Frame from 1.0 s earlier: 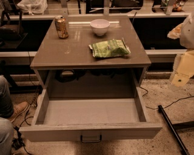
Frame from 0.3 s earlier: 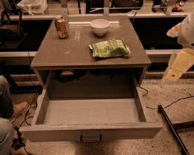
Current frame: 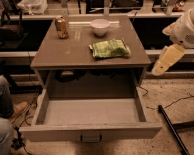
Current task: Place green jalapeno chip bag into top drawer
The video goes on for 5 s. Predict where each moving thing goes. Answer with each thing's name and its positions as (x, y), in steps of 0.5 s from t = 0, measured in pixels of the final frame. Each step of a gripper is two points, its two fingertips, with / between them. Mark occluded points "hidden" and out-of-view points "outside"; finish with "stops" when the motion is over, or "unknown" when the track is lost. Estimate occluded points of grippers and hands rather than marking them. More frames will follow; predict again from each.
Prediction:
green jalapeno chip bag: (110, 48) (110, 48) (110, 48) (110, 48) (109, 48) (107, 48) (108, 49) (118, 54) (123, 63) (122, 65) (116, 77)
robot gripper with yellow fingers: (156, 74)/(153, 70) (142, 64)/(141, 59) (129, 58)/(128, 54) (116, 57)/(116, 51) (111, 56)/(111, 49) (110, 54)/(111, 48) (113, 51)/(113, 49) (121, 51)/(120, 49) (125, 59)/(125, 57) (125, 61)/(124, 58) (119, 72)/(118, 70)

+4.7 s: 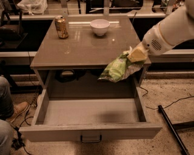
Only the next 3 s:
green jalapeno chip bag: (121, 67) (114, 82) (105, 91) (100, 98) (101, 107) stops
robot gripper with yellow fingers: (124, 62)/(123, 60) (117, 77)/(116, 75) (108, 87)/(108, 85) (100, 93)/(101, 90) (95, 95)/(97, 91) (110, 89)/(110, 85) (125, 83)/(124, 80)

